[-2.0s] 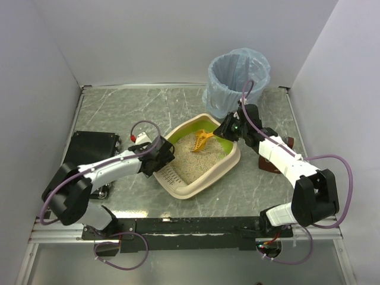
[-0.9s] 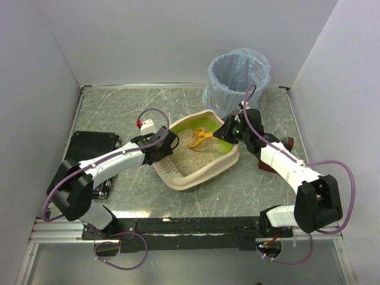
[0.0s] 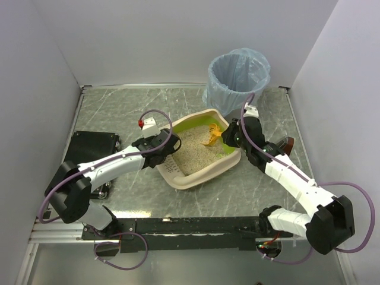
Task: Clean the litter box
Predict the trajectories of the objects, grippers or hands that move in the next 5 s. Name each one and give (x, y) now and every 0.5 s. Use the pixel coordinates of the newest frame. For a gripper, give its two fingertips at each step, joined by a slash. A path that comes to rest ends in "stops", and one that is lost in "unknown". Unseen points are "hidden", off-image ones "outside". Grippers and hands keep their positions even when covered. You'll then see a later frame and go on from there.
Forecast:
beige and green litter box: (196, 149) (197, 149) (196, 149) (195, 148) (195, 148) (195, 147) (194, 150) (193, 155) stops
orange slotted scoop: (214, 135) (217, 133) (211, 134) (204, 136) (199, 137) (198, 137) (199, 137) (201, 138) (205, 137) stops
robot's left gripper: (152, 153)/(167, 147) (153, 153)/(168, 147) (153, 155)/(167, 148) (152, 153)/(166, 148) (150, 147)/(165, 142) (151, 144)/(166, 139) (151, 154)/(166, 148) (151, 163)/(164, 156) (146, 163)/(164, 153) stops
robot's right gripper: (224, 134)/(226, 135) (225, 133)/(228, 133) (216, 134)/(219, 135) (213, 140)/(215, 142) (210, 141)/(211, 143) (210, 143)/(211, 145) (220, 144)/(221, 145) (221, 148)/(222, 149) (225, 147)/(226, 148) (232, 147)/(232, 149) (235, 147)/(235, 148)

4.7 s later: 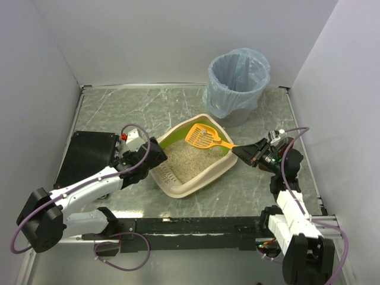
orange slotted scoop: (206, 138) (205, 136) (206, 136) (215, 104) (236, 71) (251, 69) hidden (270, 58) (242, 71) (210, 111) (208, 138)
robot's left gripper: (145, 162)/(163, 153) (145, 163)/(163, 154) (146, 163)/(164, 154) (147, 163)/(164, 154) (146, 163)/(164, 154) (146, 163)/(163, 154) (146, 163)/(163, 154) (145, 162)/(163, 153) (144, 157)/(164, 152) (149, 146)/(169, 148) (172, 119)/(187, 130)
robot's right gripper: (233, 148)/(233, 149) (235, 147)/(235, 148) (233, 145)/(233, 146) (241, 119)/(242, 120) (261, 79)/(262, 80) (278, 71)/(280, 73) (259, 83)/(263, 83) (264, 77)/(268, 77) (259, 82)/(263, 82) (218, 120)/(220, 120) (230, 139)/(233, 139)

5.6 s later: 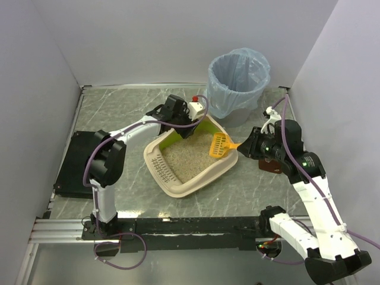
beige and green litter box: (192, 156) (190, 162) (184, 163) (180, 155) (180, 155) (180, 155) (180, 155) (187, 152) (186, 161) stops
orange slotted scoop: (223, 146) (217, 145) (204, 142) (196, 140) (200, 142) (204, 149) (208, 148) (210, 144) (210, 141) (209, 139) (206, 142)
grey litter clump: hidden hidden (205, 176) (203, 157) (203, 157) hidden hidden hidden (192, 145) (188, 141) (188, 141)
robot's left gripper: (187, 126)/(193, 135) (175, 137)/(177, 139) (152, 152)/(154, 151) (144, 164)/(163, 153) (148, 115)/(169, 120) (164, 117)/(176, 128) (166, 119)/(169, 122) (151, 136)/(153, 136) (145, 154)/(148, 154) (139, 161)/(162, 156) (159, 119)/(174, 131)
robot's right gripper: (238, 148)/(241, 148) (237, 149)/(239, 149) (219, 142)/(221, 141) (217, 139)/(219, 138) (220, 143)/(222, 142) (225, 151)/(227, 150) (227, 150)/(229, 150) (227, 146)/(230, 145) (221, 141)/(224, 141) (219, 138)/(222, 138) (222, 146)/(225, 145)

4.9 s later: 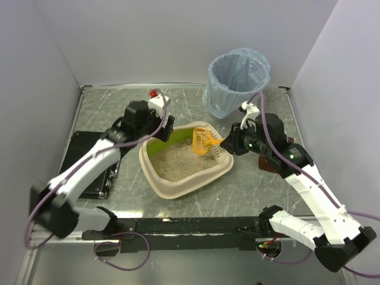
beige and green litter box: (186, 160) (186, 160) (187, 161) (195, 161) (193, 162) (192, 162) (194, 159) (196, 157) (197, 155) (199, 153) (197, 149)
orange slotted scoop: (205, 141) (211, 149) (211, 150) (209, 147) (203, 150) (198, 152) (194, 143) (194, 140) (196, 140) (199, 140) (199, 138)
robot's left gripper: (156, 120)/(173, 131) (173, 123)/(183, 136) (169, 136)/(172, 139) (166, 148)/(168, 149) (163, 152)/(165, 153) (163, 151)/(165, 151) (166, 145)/(168, 146) (166, 141)/(168, 141) (169, 139)/(171, 140) (171, 137)/(173, 138) (166, 137)/(168, 137)
robot's right gripper: (221, 144)/(224, 143) (226, 152)/(228, 151) (225, 152)/(228, 151) (222, 147)/(225, 146) (215, 150)/(218, 151) (212, 153)/(214, 154) (208, 147)/(209, 149) (206, 146)/(208, 147) (205, 158)/(207, 158) (205, 159)/(207, 160) (211, 156)/(213, 158)

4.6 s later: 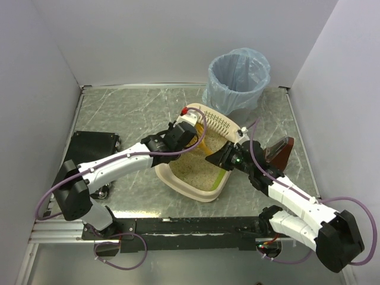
beige and green litter box: (199, 153) (196, 148) (195, 147) (194, 148) (193, 148) (192, 148) (193, 148) (194, 149) (196, 151) (200, 153) (201, 153)
orange slotted scoop: (199, 140) (199, 138) (203, 137) (205, 134) (206, 130) (208, 130) (207, 136) (205, 136) (210, 128) (209, 125) (221, 99)
grey litter clump: hidden hidden (193, 135) (194, 133) (196, 130) (198, 131) (196, 137) (196, 137) (201, 130) (198, 128) (211, 101)
robot's left gripper: (172, 137)/(174, 138) (166, 137)/(168, 137) (165, 137)/(167, 138) (163, 138)/(165, 138) (162, 139)/(164, 139) (161, 140)/(163, 140) (162, 140)/(164, 140) (163, 139)/(165, 140) (166, 137)/(168, 138) (173, 134)/(175, 135) (174, 133)/(175, 135)
robot's right gripper: (207, 158)/(209, 159) (211, 157)/(213, 158) (218, 155)/(219, 156) (222, 156)/(223, 157) (226, 152)/(227, 153) (226, 153)/(227, 154) (225, 156)/(226, 157) (223, 157)/(224, 157) (229, 150)/(230, 150) (228, 152)/(229, 153) (236, 124)/(237, 125)

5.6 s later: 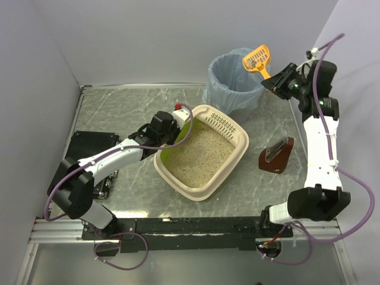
orange slotted scoop: (259, 62) (257, 71) (249, 76) (215, 133) (204, 155) (197, 156) (194, 149) (194, 143) (197, 140) (199, 140) (203, 138)
grey litter clump: (251, 64) (237, 83) hidden hidden hidden hidden hidden hidden hidden hidden hidden
robot's left gripper: (176, 133)/(177, 134) (176, 133)/(177, 134) (176, 133)/(177, 134) (175, 132)/(176, 134) (174, 133)/(175, 134) (174, 133)/(176, 135) (178, 133)/(179, 134) (178, 128)/(179, 130) (170, 132)/(172, 133) stops
robot's right gripper: (262, 82)/(264, 84) (262, 89)/(265, 90) (252, 92)/(256, 93) (231, 154)/(234, 154) (222, 166)/(224, 167) (213, 162)/(215, 163) (209, 159)/(210, 161) (208, 156)/(210, 157) (215, 155)/(216, 157) (221, 159)/(222, 160) (224, 158)/(224, 158)

